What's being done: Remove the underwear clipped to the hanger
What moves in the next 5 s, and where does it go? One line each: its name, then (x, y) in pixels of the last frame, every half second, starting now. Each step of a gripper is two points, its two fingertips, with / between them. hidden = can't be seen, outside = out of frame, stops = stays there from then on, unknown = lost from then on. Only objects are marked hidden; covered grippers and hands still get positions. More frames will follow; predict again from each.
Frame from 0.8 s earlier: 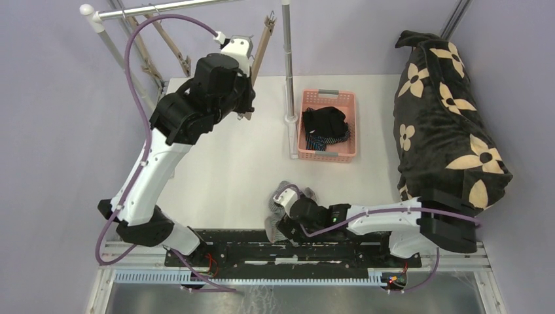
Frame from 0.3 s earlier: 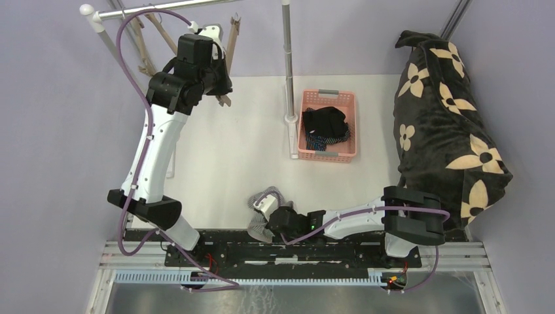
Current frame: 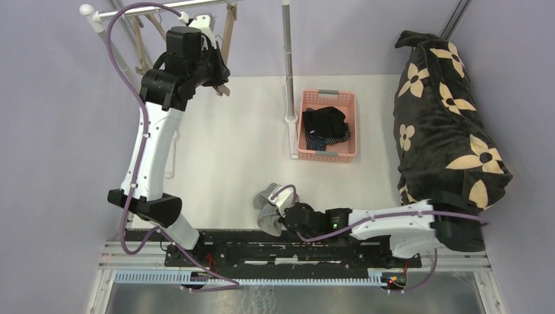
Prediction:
grey striped underwear: (271, 209) (307, 178) (337, 146) (355, 119) (338, 115) (330, 116) (330, 118) (330, 115) (323, 106) (308, 127) (312, 129)
wooden clip hanger: (225, 49) (222, 38) (216, 29) (210, 22) (208, 19) (207, 24) (207, 36) (201, 39) (194, 40) stops
wooden clip hanger: (141, 49) (141, 47) (140, 44) (139, 40) (138, 38) (135, 42) stops
robot's left gripper: (226, 72)/(228, 72) (227, 57)/(228, 57) (213, 42)/(215, 41) (213, 35)/(214, 34) (213, 31)/(214, 31) (210, 38)/(214, 37) (199, 44)/(223, 35) (186, 44)/(212, 35) (181, 76)/(208, 72) (181, 105)/(207, 110) (175, 128)/(202, 134)
robot's right gripper: (282, 216)/(282, 216) (317, 176)/(317, 176) (343, 142)/(343, 142) (355, 115)/(355, 115) (337, 113)/(337, 113) (335, 113)/(335, 113) (335, 114)/(335, 114) (331, 113)/(331, 113) (326, 102)/(326, 102) (307, 131)/(319, 127) (323, 110)/(349, 103)

